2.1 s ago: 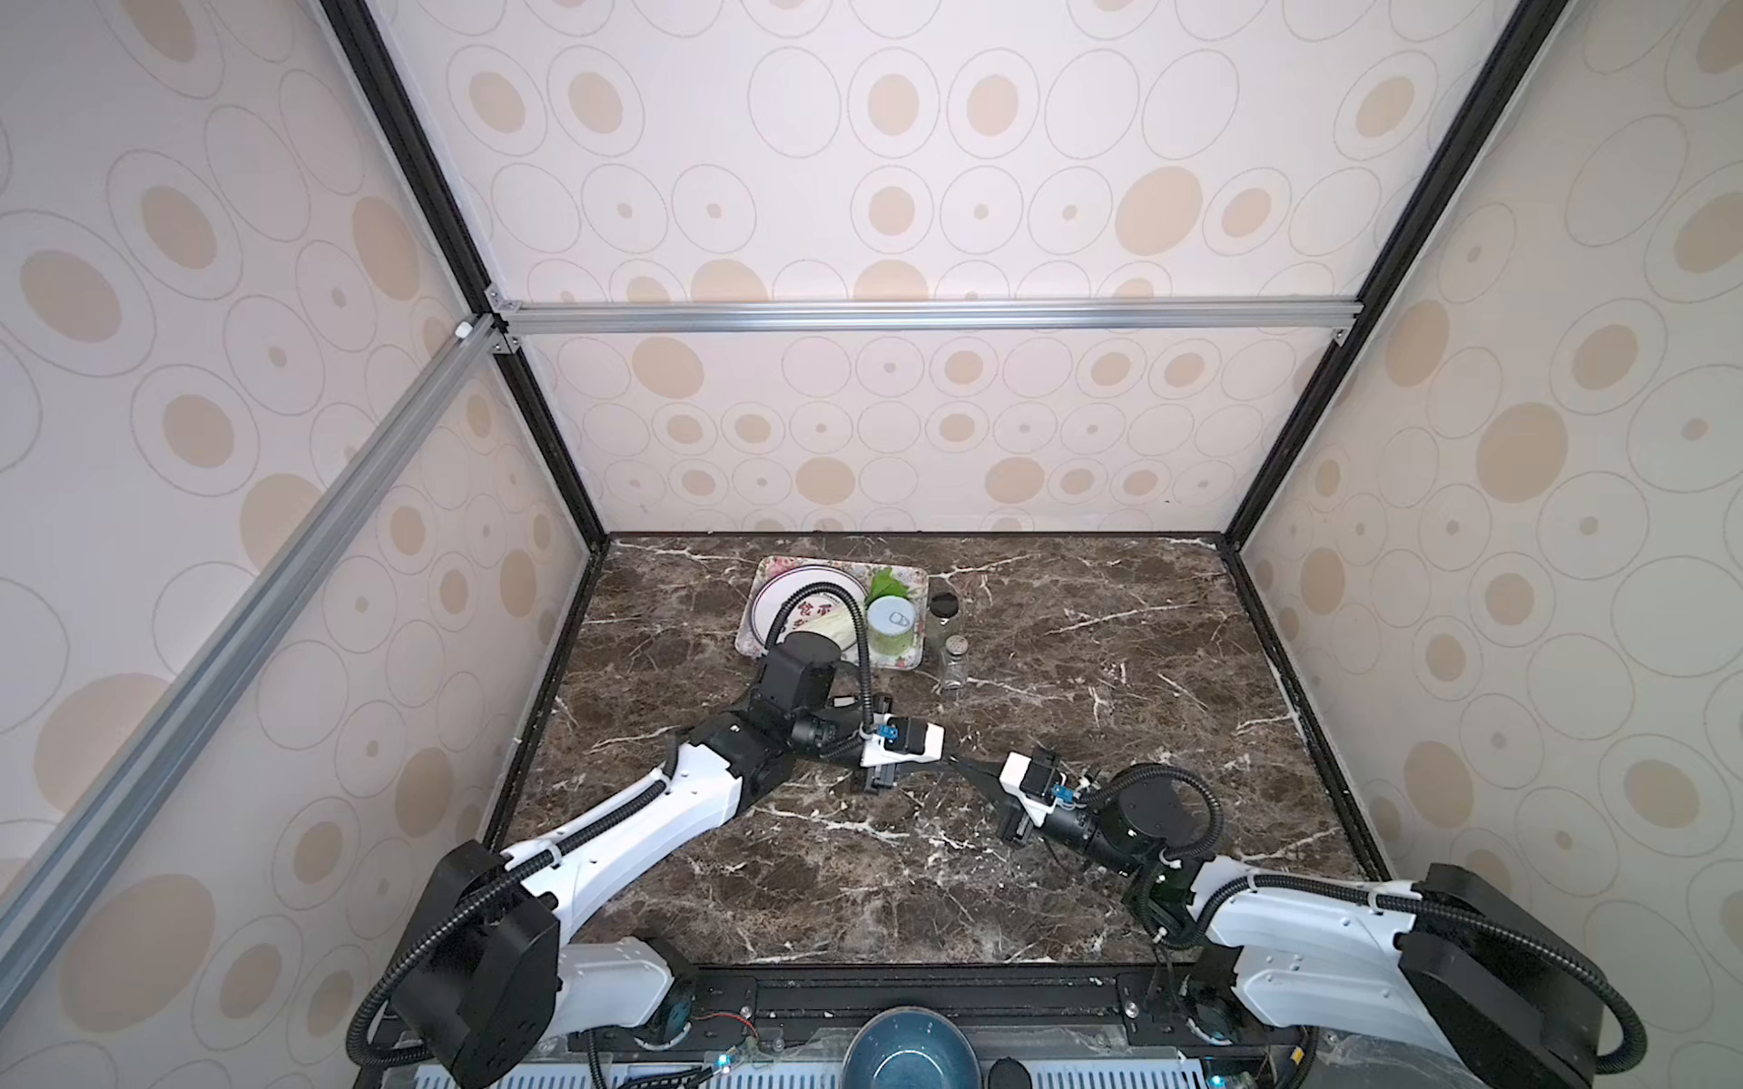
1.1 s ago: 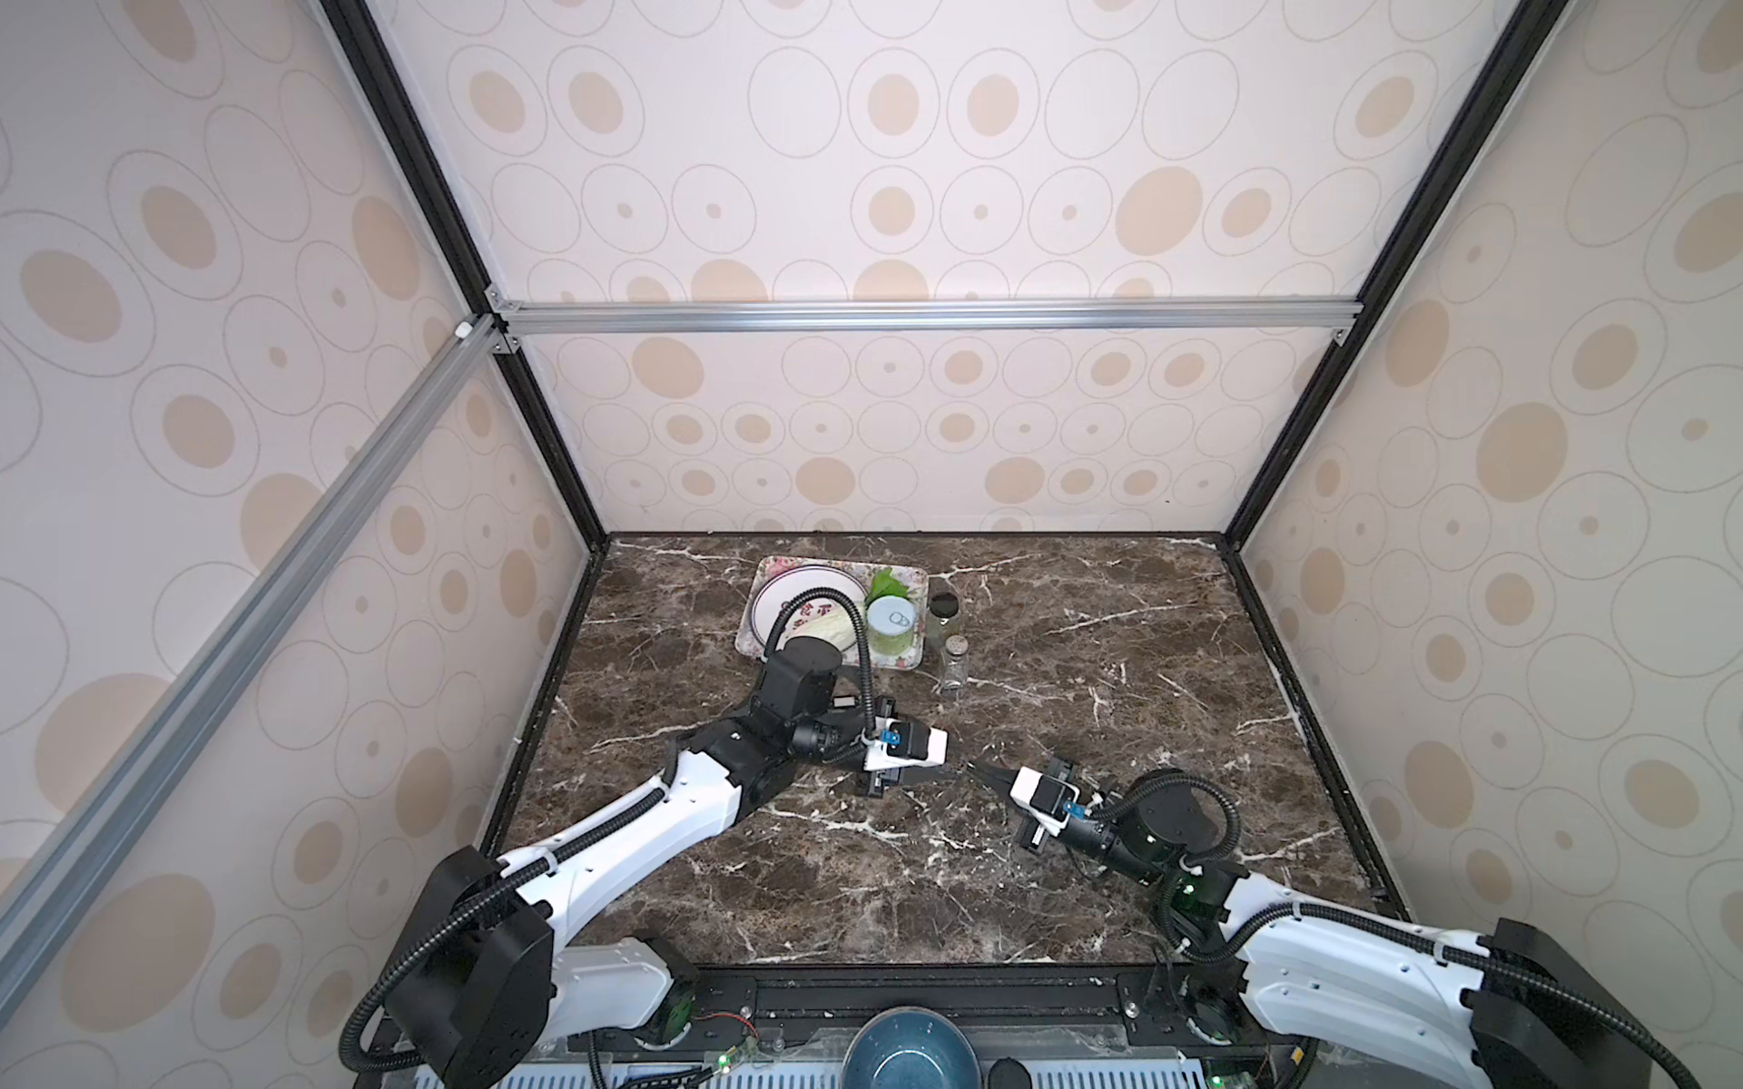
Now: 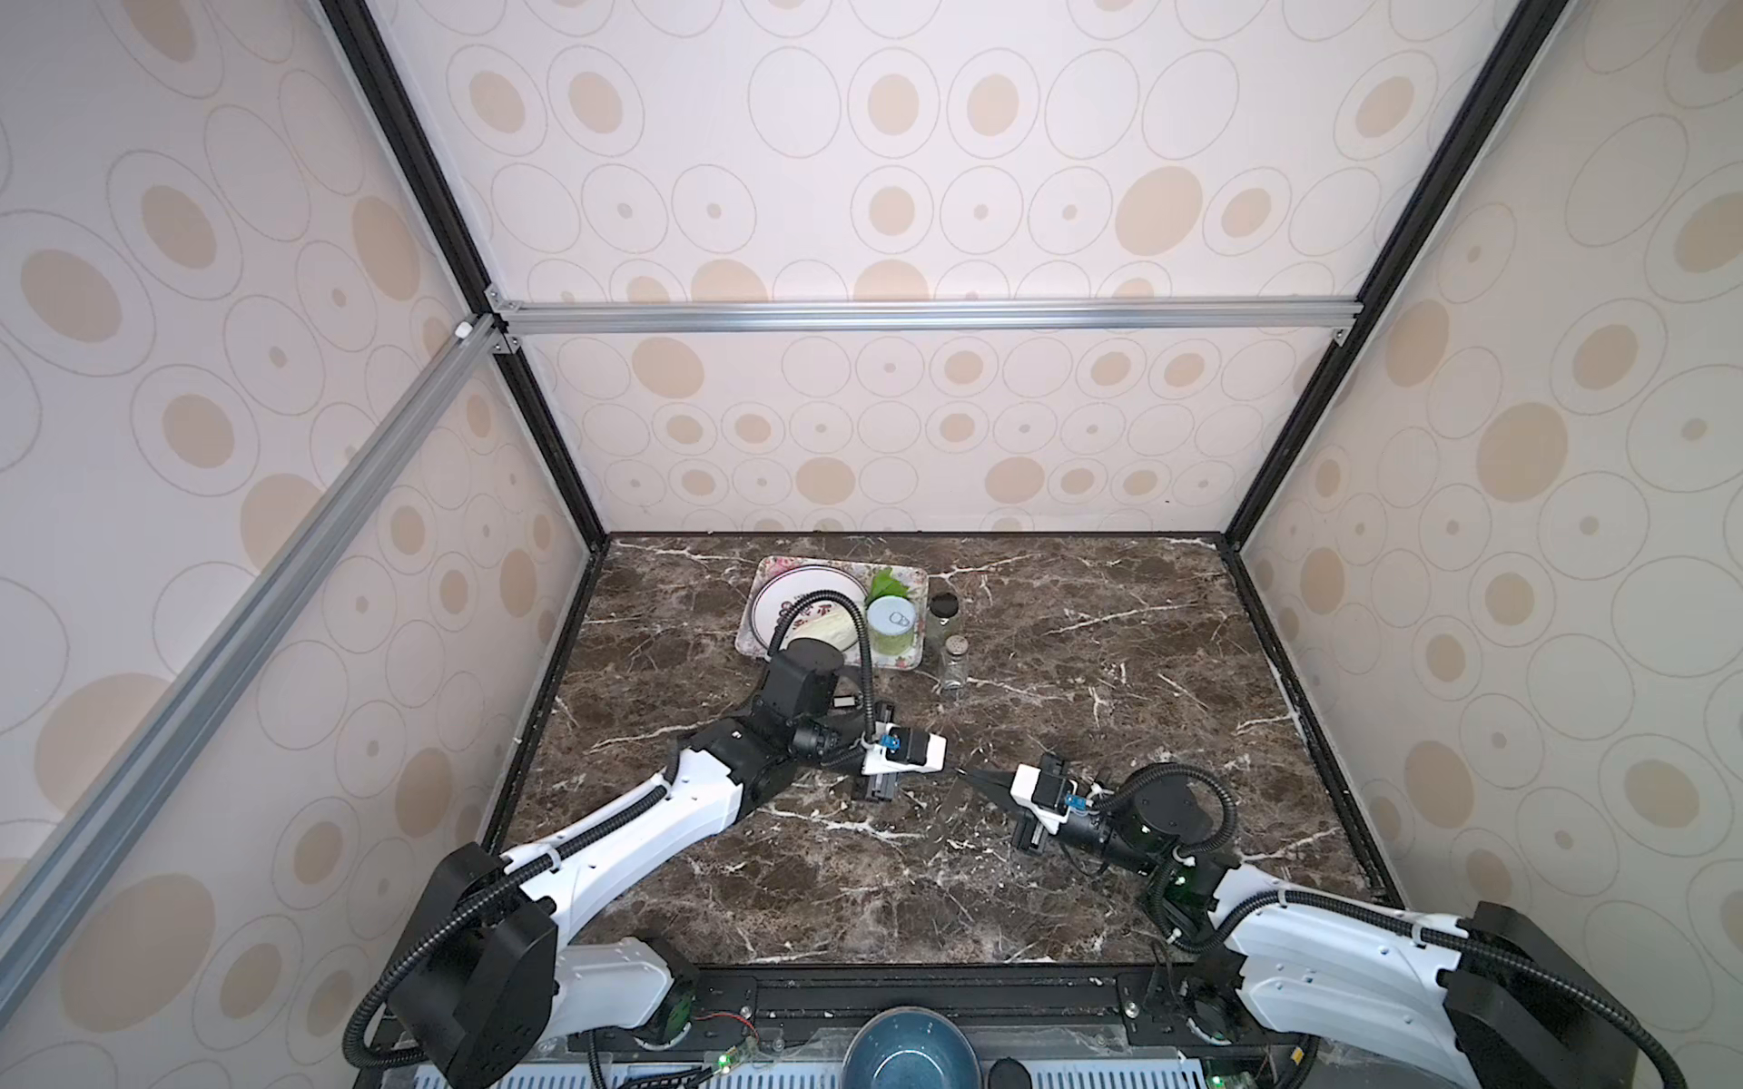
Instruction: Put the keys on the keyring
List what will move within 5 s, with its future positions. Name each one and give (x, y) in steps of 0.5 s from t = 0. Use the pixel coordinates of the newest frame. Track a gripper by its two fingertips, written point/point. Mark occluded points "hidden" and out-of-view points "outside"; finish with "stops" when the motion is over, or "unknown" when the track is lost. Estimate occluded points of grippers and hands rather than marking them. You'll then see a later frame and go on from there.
metal keyring: (953, 773) (961, 760) (991, 771) (997, 773) (995, 773) (992, 773) (935, 724) (939, 735) stops
key with red tag: (961, 776) (975, 762) (1000, 776) hidden hidden hidden (988, 768) (984, 754) (974, 748) (963, 743) (952, 739)
robot's left gripper: (956, 772)/(956, 772) (956, 760)/(956, 760) (975, 761)/(975, 761) (976, 764)/(976, 764) (977, 767)/(977, 767) (976, 767)/(976, 767) (930, 697)/(934, 722) (945, 727)/(946, 748) (946, 726)/(947, 746) (943, 731)/(943, 748) (945, 740)/(945, 741)
robot's right gripper: (961, 773)/(961, 773) (968, 767)/(976, 749) (1000, 772)/(1004, 763) (995, 769)/(999, 762) (983, 772)/(987, 763) (979, 768)/(979, 768) (984, 767)/(984, 767) (982, 751)/(982, 751) (960, 746)/(960, 746) stops

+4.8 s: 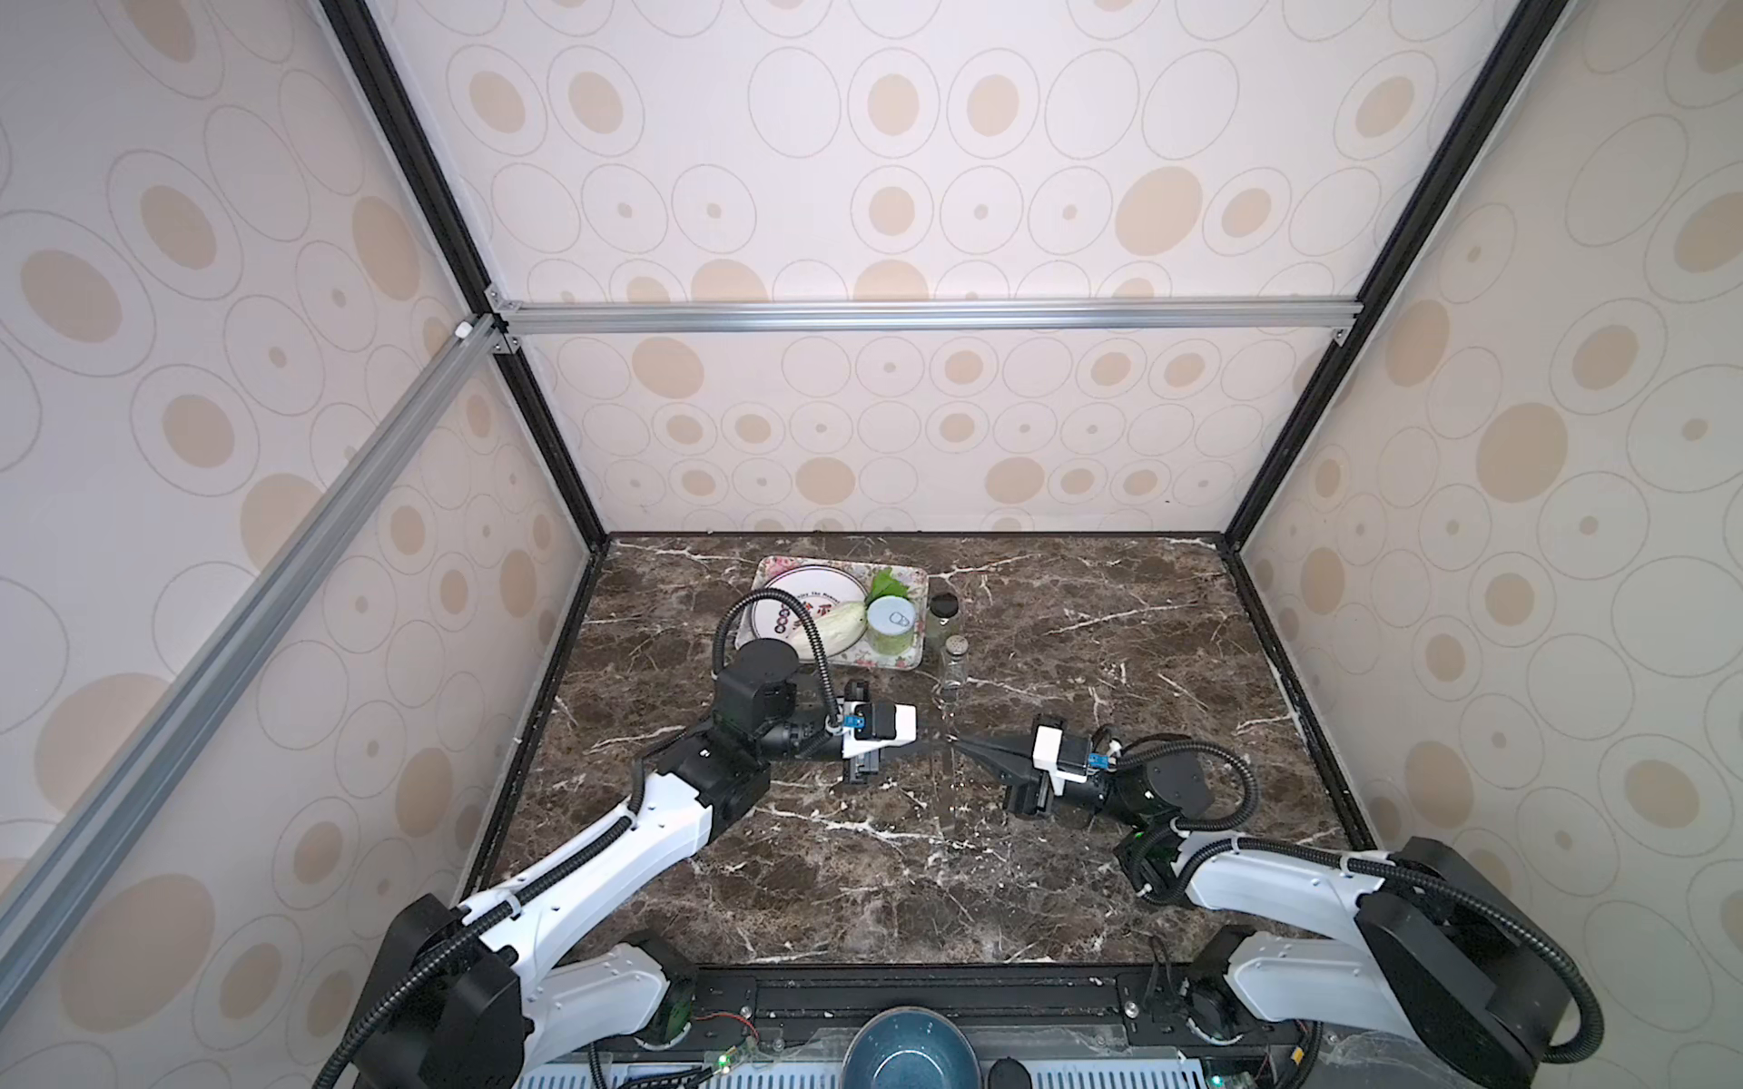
metal keyring: (940, 741) (937, 732) (936, 720) (941, 723) (940, 725) (933, 728) (929, 731) (929, 735) (929, 732) (931, 713) (924, 695)
key with red tag: (956, 741) (950, 729) (952, 717) (952, 723) (952, 728) (956, 720) (960, 718) (964, 721) (940, 719) (940, 713) (928, 706)
robot's left gripper: (945, 732)/(945, 745) (945, 735)/(945, 735) (941, 721)/(942, 721) (945, 730)/(945, 730) (946, 719)/(948, 738) (932, 710)/(934, 721) (934, 718)/(935, 736) (934, 725)/(934, 737) (934, 731)/(934, 732) (932, 715)/(932, 715) (927, 702)/(927, 702)
robot's right gripper: (954, 744)/(954, 744) (953, 739)/(955, 732) (950, 721)/(953, 714) (949, 729)/(952, 722) (946, 730)/(946, 730) (953, 731)/(953, 731) (949, 735)/(949, 735) (944, 739)/(944, 739) (941, 736)/(941, 736) (944, 712)/(945, 711) (935, 699)/(935, 699)

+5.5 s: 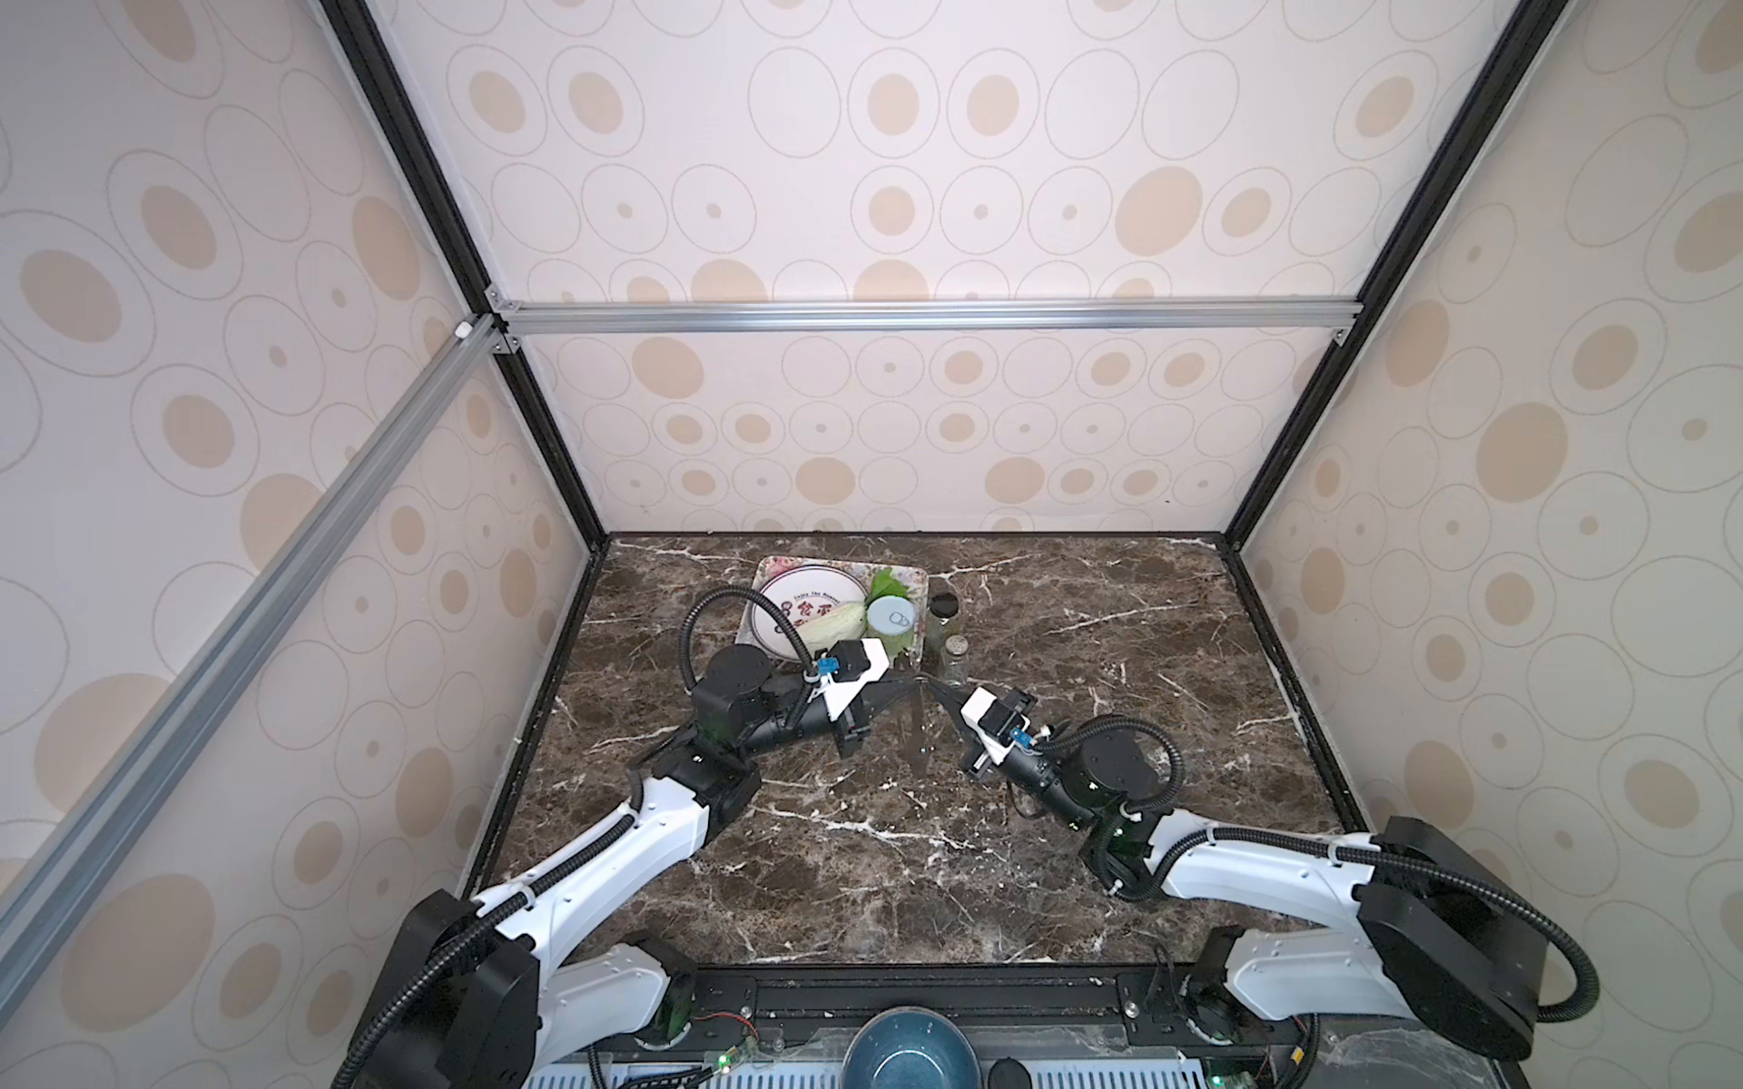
metal keyring: (918, 678) (902, 659) (857, 638) (828, 635) (821, 639) stops
key with red tag: (918, 700) (905, 682) (861, 665) (836, 662) stops
key with black tag: hidden hidden (847, 702) (847, 702) (847, 702) (847, 702) (857, 698) (883, 717) (908, 744) stops
robot's left gripper: (921, 684)/(921, 684) (912, 672)/(912, 672) (835, 609)/(835, 609) (820, 605)/(820, 605) (794, 607)/(794, 607) stops
robot's right gripper: (927, 688)/(927, 688) (919, 688)/(925, 680) (950, 667)/(962, 656) (913, 686)/(933, 672) (887, 724)/(903, 710) (874, 706)/(891, 692) (872, 699)/(884, 688) (899, 710)/(899, 710) (939, 754)/(941, 752) (940, 746)/(949, 740) (927, 724)/(934, 720)

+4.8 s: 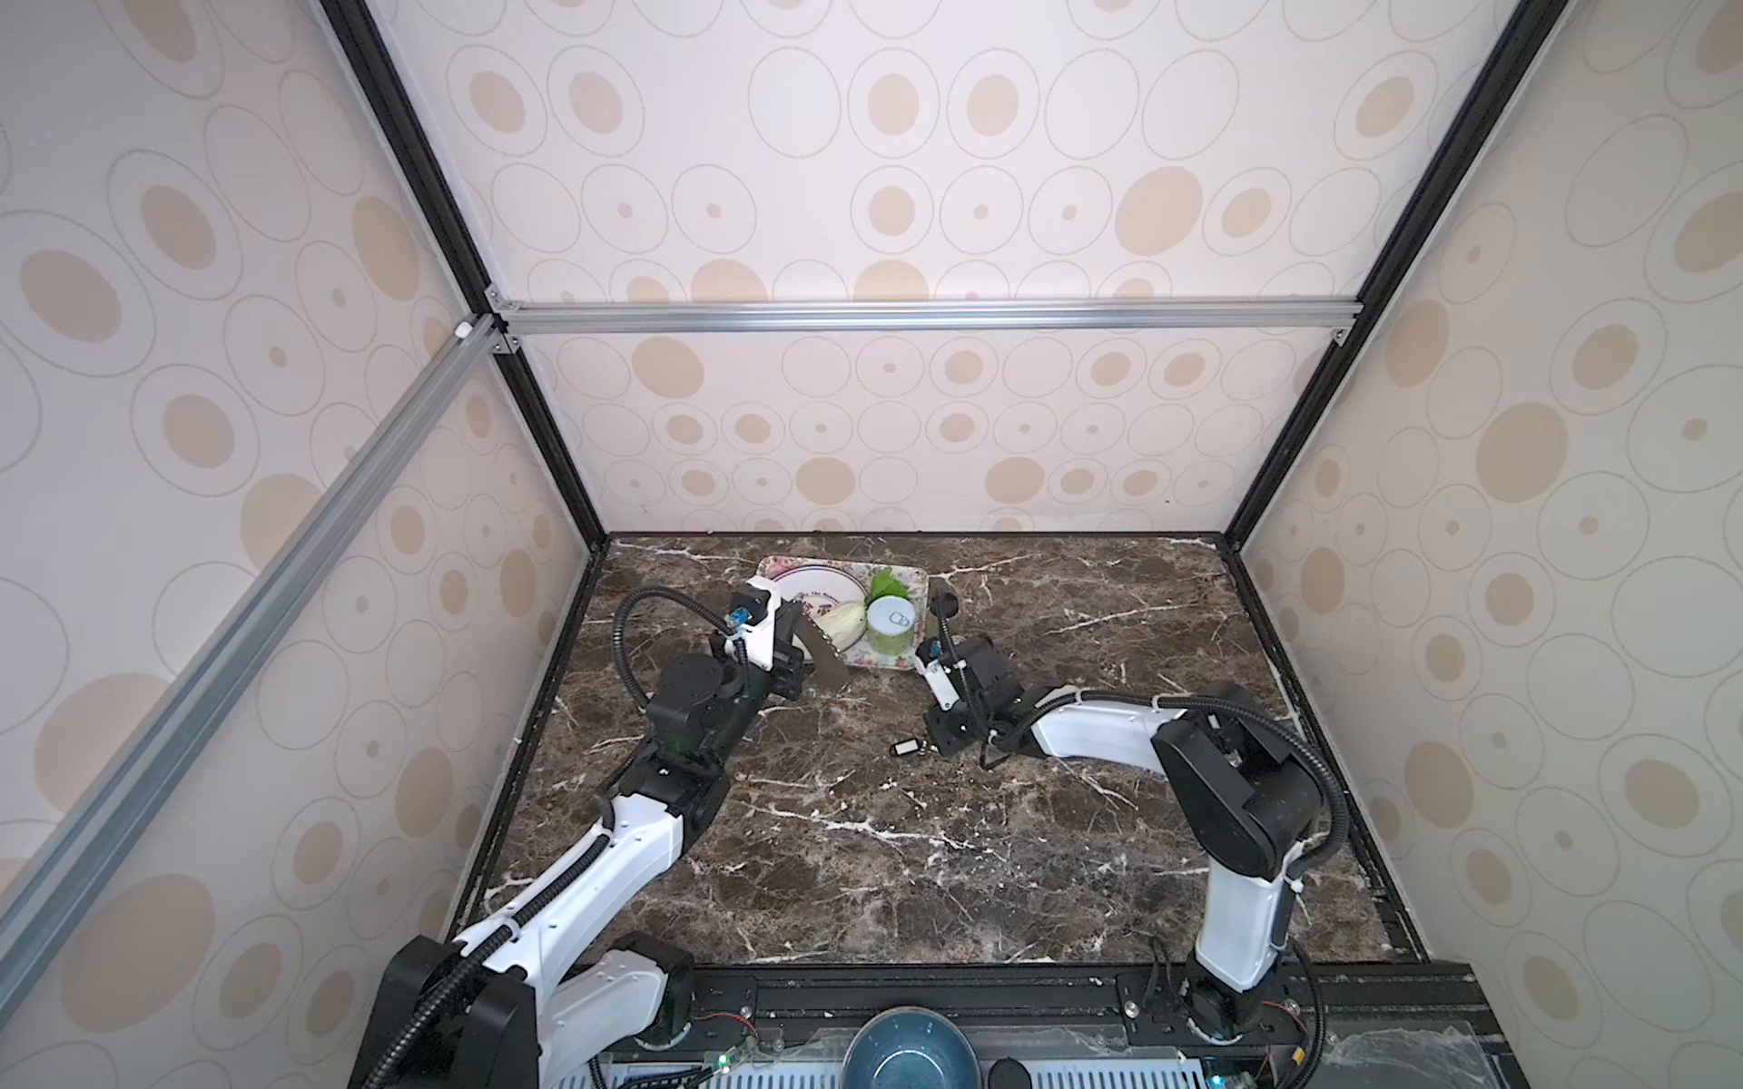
key with black tag: (910, 746) (910, 746) (881, 767) (863, 780) (861, 785) (861, 790) (861, 790) (861, 790) (861, 789) (861, 787) (914, 763)
robot's right gripper: (928, 721)/(935, 717) (930, 735)/(936, 732) (902, 768)/(906, 764) (884, 780)/(889, 777) (880, 804)/(882, 802) (864, 815)/(869, 810) (893, 805)/(901, 793) (877, 803)/(883, 787) (868, 805)/(872, 791) (868, 800)/(868, 800) (907, 775)/(907, 775)

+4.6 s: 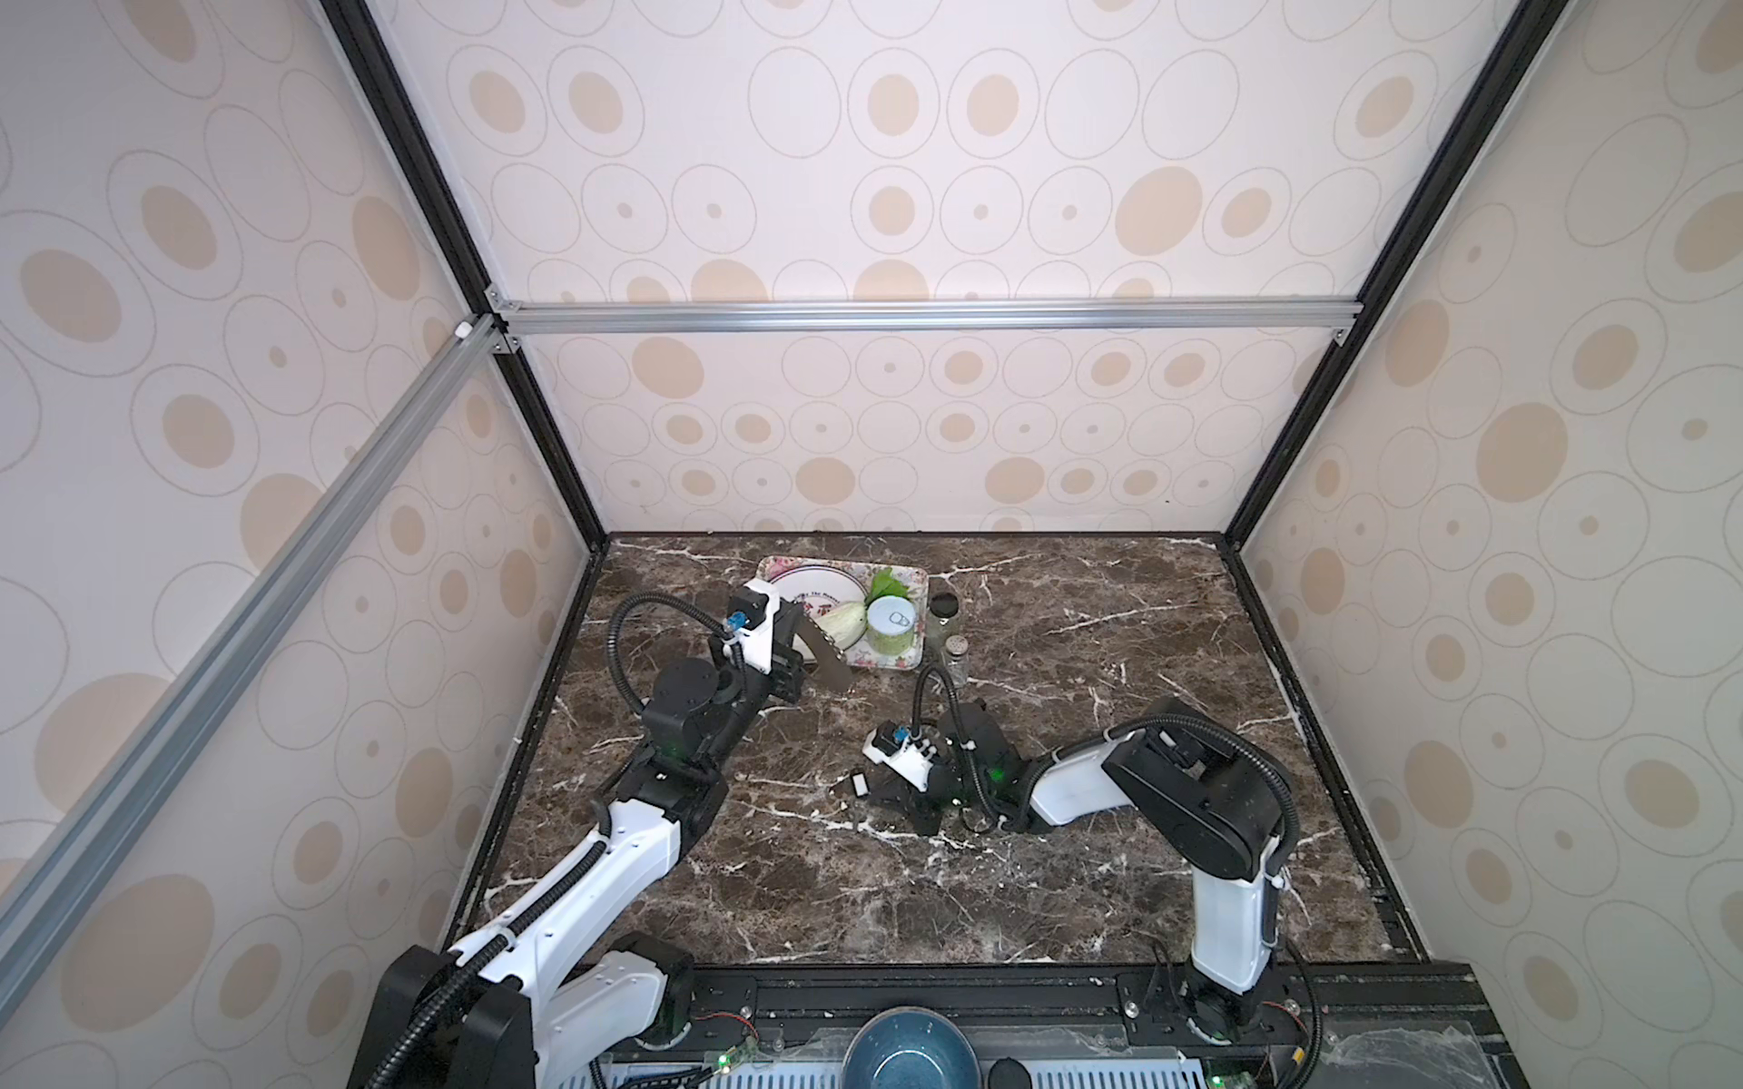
metal keyring: (817, 640) (828, 644) (877, 652) (931, 687) (945, 703) (956, 722) (960, 738) (966, 754) stops
key with red tag: (825, 664) (837, 676) (884, 680) (936, 715) (948, 727) (961, 742) (960, 752) (966, 770) stops
key with black tag: (861, 787) (922, 760) (995, 717) (1029, 715) (1016, 729) (987, 745) (989, 744) (980, 750) stops
robot's left gripper: (798, 604)/(798, 604) (810, 610)/(810, 610) (882, 634)/(882, 634) (935, 679)/(935, 679) (940, 688)/(940, 688) (949, 704)/(949, 704) (957, 720)/(957, 720) (961, 743)/(961, 743) stops
robot's right gripper: (869, 801)/(869, 801) (918, 765)/(918, 765) (1023, 690)/(1023, 690) (1053, 709)/(1053, 709) (1024, 719)/(1024, 719) (1001, 735)/(1001, 735) (992, 742)/(992, 742) (981, 748)/(981, 748) stops

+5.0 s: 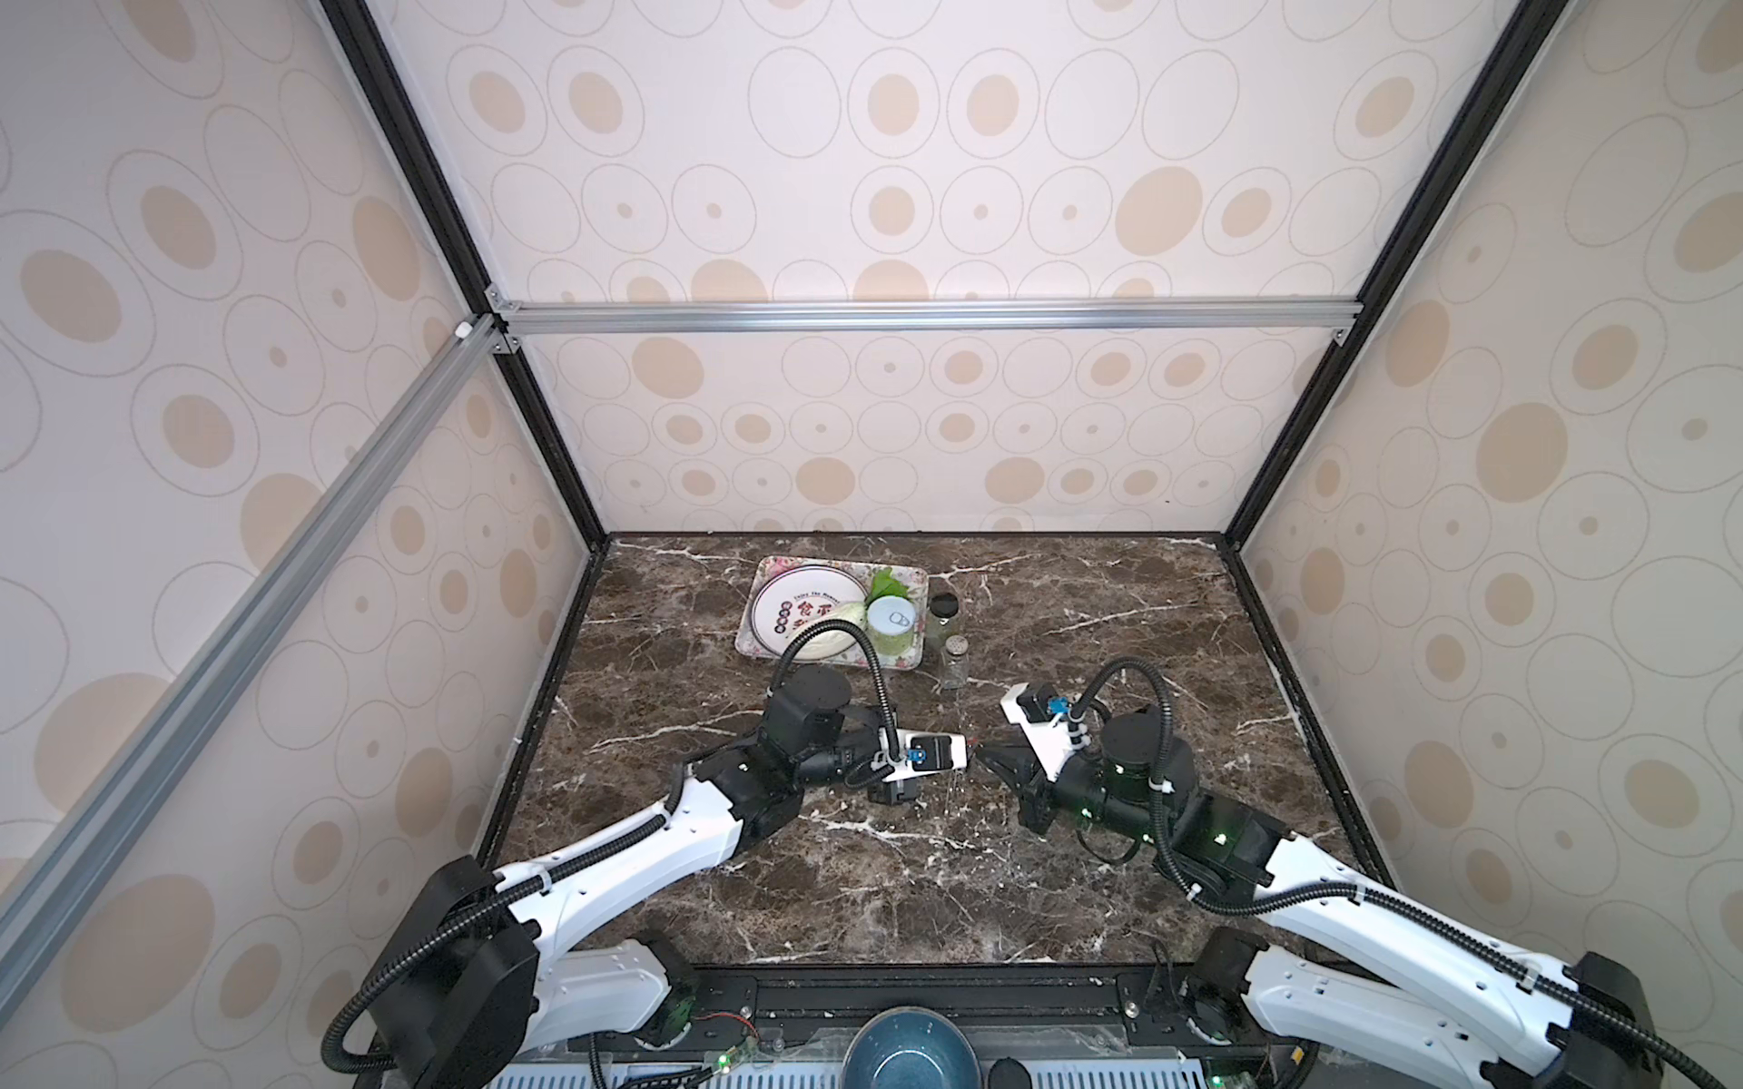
robot's right gripper: (979, 748)/(979, 748) (981, 739)/(981, 739) (997, 744)/(1008, 733) (991, 753)/(1003, 740) (985, 757)/(998, 741) (975, 768)/(989, 747) (972, 773)/(992, 742) (1001, 758)/(1016, 740) (986, 769)/(1000, 750) (980, 773)/(993, 754) (979, 775)/(987, 764)

